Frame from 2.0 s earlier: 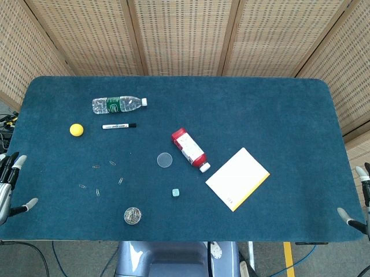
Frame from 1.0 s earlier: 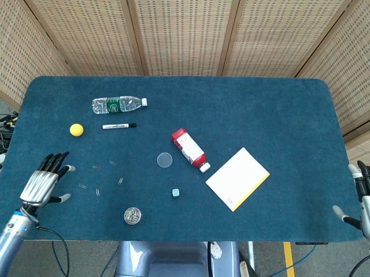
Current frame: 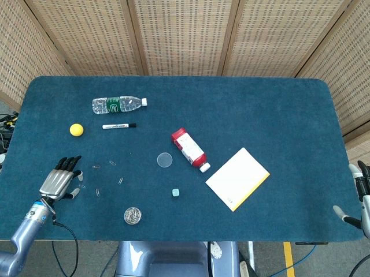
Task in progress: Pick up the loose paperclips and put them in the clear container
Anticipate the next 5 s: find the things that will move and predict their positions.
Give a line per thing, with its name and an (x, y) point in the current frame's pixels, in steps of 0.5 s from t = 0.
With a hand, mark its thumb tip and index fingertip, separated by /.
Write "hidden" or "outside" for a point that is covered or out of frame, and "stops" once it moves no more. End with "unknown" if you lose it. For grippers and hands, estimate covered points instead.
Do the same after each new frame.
small metal paperclip: (83, 186) (83, 186) (83, 186) (83, 187) (82, 186) (90, 188) (110, 199) (126, 209) (133, 215) stops
left robot hand: (79, 189)/(82, 180) (78, 188)/(81, 181) (80, 188)/(82, 183) (81, 188)/(82, 185) (81, 187)/(81, 185) (89, 188)/(89, 186) (108, 199)/(109, 197) (124, 210)/(125, 208) (127, 214)/(136, 202) (103, 199)/(110, 187) (93, 194)/(100, 185)
right robot hand: (334, 207)/(350, 165) (334, 207)/(350, 165) (334, 207)/(350, 165) (334, 207)/(350, 165) (334, 206)/(350, 165) (335, 206)/(352, 165) (337, 206)/(354, 164) (338, 206)/(356, 164) (339, 205)/(357, 164) (339, 205)/(357, 164) (337, 205)/(354, 164)

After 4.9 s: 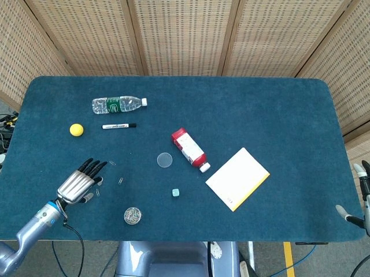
small metal paperclip: (98, 192) (98, 192) (98, 192) (100, 192) (100, 192) (100, 192) (100, 192) (99, 192) (105, 196) (118, 207) (130, 215)
left robot hand: (92, 194)/(99, 185) (96, 194)/(101, 187) (96, 196)/(101, 188) (100, 195)/(104, 188) (99, 194)/(102, 188) (98, 194)/(101, 189) (99, 194)/(100, 191) (99, 194)/(100, 192) (105, 198)/(106, 195) (118, 208)/(119, 205) (127, 215)/(132, 211)

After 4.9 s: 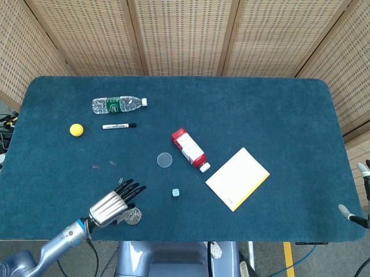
small metal paperclip: (96, 167) (96, 167) hidden (96, 167) (96, 167) (96, 167) (97, 167) (97, 167) (97, 167) (104, 172) (113, 184)
left robot hand: (127, 215)/(129, 212) (127, 217)/(140, 204) (106, 180)/(112, 171) (90, 166)/(92, 160) (92, 166)/(94, 162) (95, 168)/(97, 164) (96, 168)/(98, 165) (97, 168)/(98, 166) (96, 169)/(97, 167) (103, 174)/(104, 171) (112, 185)/(113, 183)

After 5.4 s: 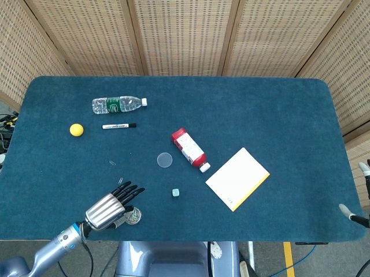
small metal paperclip: (112, 163) (112, 163) (112, 163) (112, 163) (112, 163) (112, 163) (113, 163) (114, 163) (114, 163) (120, 175) (125, 203)
left robot hand: (125, 218)/(128, 215) (128, 217)/(130, 214) (125, 215)/(131, 206) (117, 185)/(121, 178) (111, 163)/(112, 159) (111, 163)/(113, 159) (113, 164)/(114, 161) (114, 164)/(114, 162) (114, 164)/(114, 162) (120, 177)/(121, 174) (124, 204)/(126, 202)

